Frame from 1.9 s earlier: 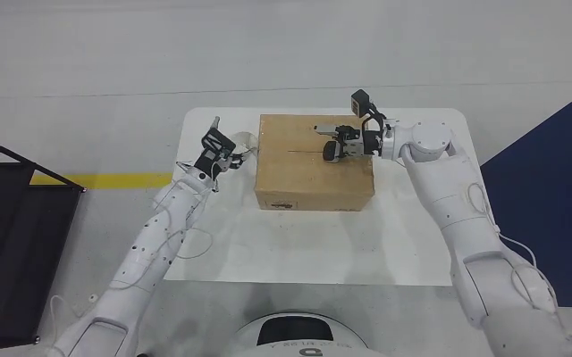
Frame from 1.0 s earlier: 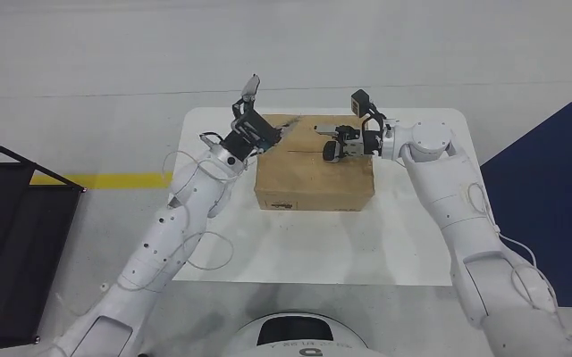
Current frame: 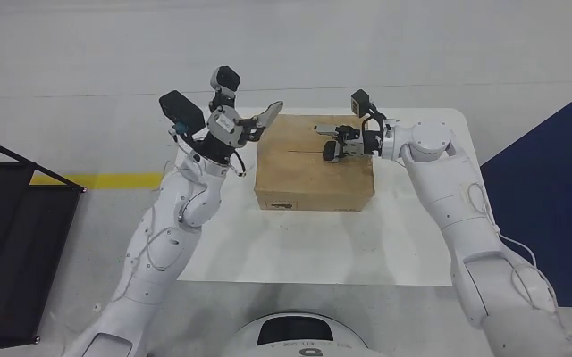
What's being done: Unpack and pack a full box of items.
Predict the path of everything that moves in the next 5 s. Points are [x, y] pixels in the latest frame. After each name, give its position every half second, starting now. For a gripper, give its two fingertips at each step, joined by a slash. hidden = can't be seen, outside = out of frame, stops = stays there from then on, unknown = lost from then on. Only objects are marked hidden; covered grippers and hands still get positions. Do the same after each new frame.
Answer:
clear packing tape strip: [302, 142] [306, 144] [310, 146] [313, 147] stops
robot's left gripper: [226, 69]/[282, 107] [133, 108]/[202, 128] [201, 112]/[252, 137] [222, 110]/[268, 137] [233, 114]/[276, 142] [234, 114]/[276, 142] [237, 114]/[279, 144] stops
robot's right gripper: [316, 128]/[324, 153] [316, 128]/[324, 153] [316, 128]/[324, 153] [316, 128]/[324, 153] [316, 128]/[324, 153] [342, 118]/[341, 141] [380, 124]/[368, 144] [404, 126]/[392, 151] [389, 112]/[389, 139] [383, 122]/[385, 151] [378, 137]/[378, 138]

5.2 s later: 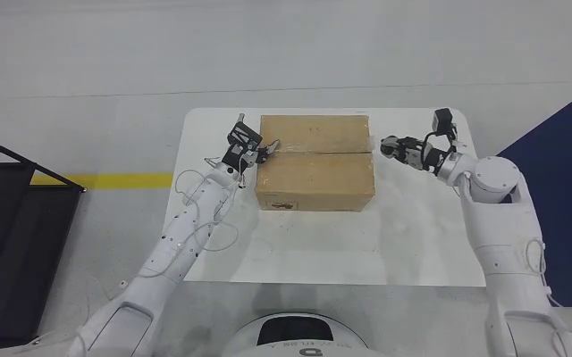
robot's right gripper: [381, 139]/[381, 139] [377, 147]/[378, 148] [376, 152]/[376, 152] [396, 125]/[393, 152] [406, 106]/[388, 141] [328, 110]/[336, 137] [286, 140]/[286, 140] [280, 146]/[281, 146] [304, 144]/[304, 145] [322, 149]/[323, 149] [348, 144]/[348, 144]

